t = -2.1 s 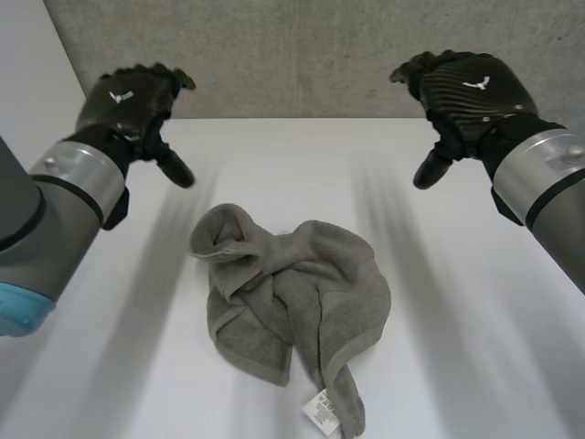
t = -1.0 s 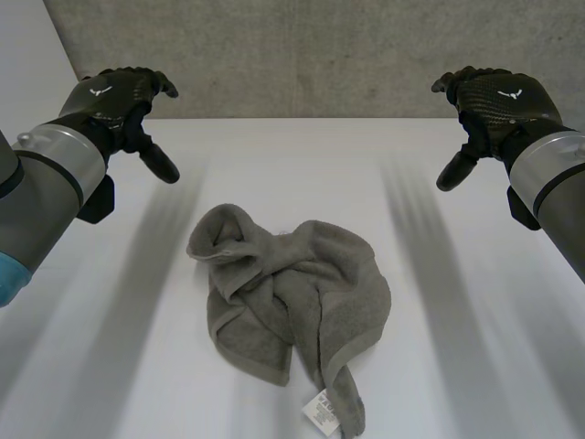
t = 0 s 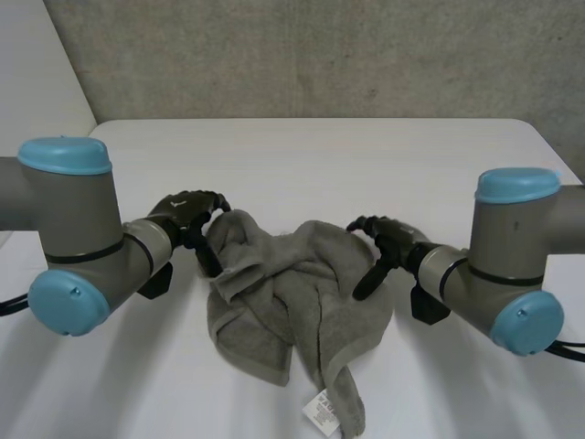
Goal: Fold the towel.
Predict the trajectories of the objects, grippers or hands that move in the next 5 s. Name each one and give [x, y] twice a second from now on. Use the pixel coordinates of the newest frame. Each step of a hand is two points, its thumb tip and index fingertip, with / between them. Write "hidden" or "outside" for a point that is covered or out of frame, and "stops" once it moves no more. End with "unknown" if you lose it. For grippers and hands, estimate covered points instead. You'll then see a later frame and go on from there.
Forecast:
gray towel: [294, 298] [280, 194] [267, 117] [301, 258] [310, 259] [318, 259] [326, 253] [316, 222] [294, 184] [303, 223] [308, 216]
left robot hand: [216, 273]/[228, 209] [213, 249]/[225, 233] outside [209, 266]/[225, 242] [193, 270]/[207, 238] [194, 288]/[206, 256] [198, 297]/[210, 269] [182, 243]/[198, 213] [172, 199]/[195, 163] [168, 282]/[207, 228] [154, 289]/[190, 233]
right robot hand: [358, 295]/[349, 229] [363, 274]/[349, 245] outside [419, 292]/[397, 267] [448, 292]/[426, 264] [477, 282]/[455, 252] [502, 264]/[478, 232] [483, 228]/[459, 193] [448, 186]/[427, 146] [462, 251]/[445, 232] [484, 226]/[467, 203]

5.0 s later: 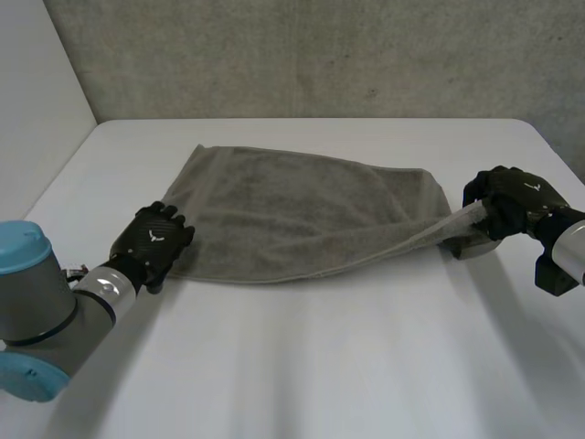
left robot hand: [154, 289]/[190, 233] [159, 279]/[187, 235] [161, 274]/[184, 237] [158, 276]/[181, 238] [155, 277]/[179, 240] [160, 279]/[178, 245] [165, 262]/[179, 241] [163, 258]/[175, 236] [160, 254]/[171, 232] [158, 253]/[169, 230] [159, 263]/[172, 235]
right robot hand: [484, 226]/[467, 203] [480, 232]/[465, 209] [479, 235]/[465, 213] [482, 236]/[467, 214] [484, 236]/[470, 214] [483, 236]/[468, 214] [482, 236]/[467, 214] [481, 242]/[466, 219] [480, 248]/[464, 224] [479, 254]/[463, 228] [477, 256]/[461, 229]

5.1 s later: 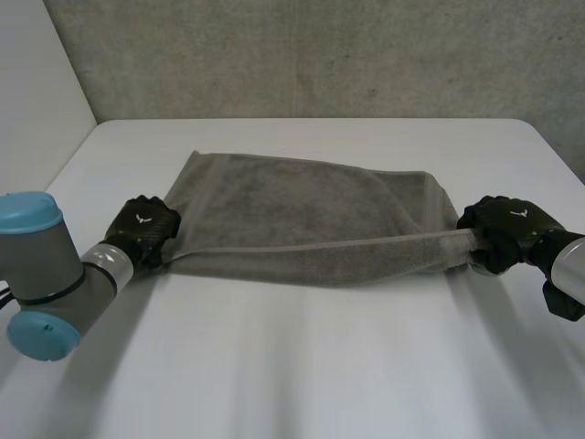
gray towel: [312, 221] [313, 226] [315, 230] [317, 232] [319, 232] [312, 244] [311, 249] [312, 245] [313, 240] stops
left robot hand: [159, 265]/[173, 236] [145, 265]/[159, 237] [130, 265]/[145, 237] [121, 266]/[136, 238] [119, 268]/[134, 239] [117, 255]/[133, 226] [147, 234]/[161, 211] [163, 221]/[177, 190] [168, 209]/[184, 167] [153, 200]/[169, 149] [138, 229]/[156, 181]
right robot hand: [476, 257]/[461, 229] [487, 263]/[469, 234] [499, 270]/[477, 238] [514, 271]/[490, 239] [537, 265]/[512, 233] [530, 237]/[508, 207] [494, 229]/[472, 201] [482, 227]/[461, 197] [479, 226]/[457, 186] [480, 232]/[455, 166] [483, 245]/[456, 178]

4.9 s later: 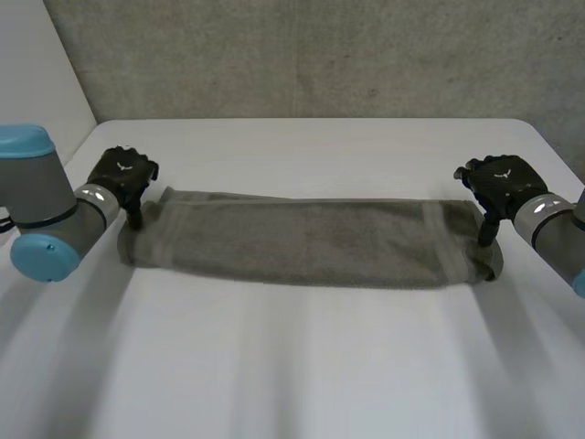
gray towel: [313, 240] [313, 240] [312, 240] [310, 239] [327, 241] [391, 251] [333, 252] [329, 255] [330, 255] [326, 254] [325, 254]
left robot hand: [136, 226]/[154, 177] [139, 222]/[157, 180] [132, 207]/[147, 167] [134, 223]/[147, 183] [148, 252]/[163, 213] [150, 256]/[164, 214] [169, 258]/[185, 211] [233, 252]/[254, 196] [289, 273]/[310, 220] [255, 270]/[271, 216] [227, 266]/[239, 210]
right robot hand: [484, 243]/[457, 176] [482, 250]/[454, 184] [483, 267]/[451, 198] [483, 286]/[448, 226] [479, 278]/[454, 244] outside [316, 234]/[283, 193] [368, 271]/[325, 194] [426, 320]/[392, 247] [422, 315]/[393, 261] [421, 312]/[398, 274]

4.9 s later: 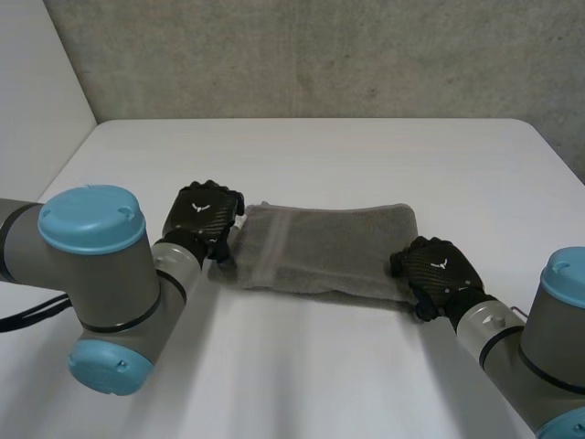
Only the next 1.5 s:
gray towel: [323, 252] [358, 267] [386, 286] [361, 288]
left robot hand: [228, 268]/[240, 213] [218, 261]/[227, 202] [209, 255]/[218, 192] [215, 251]/[225, 184]
right robot hand: [420, 311]/[395, 272] [459, 292]/[437, 260] [438, 295]/[411, 265] [326, 346]/[299, 317]

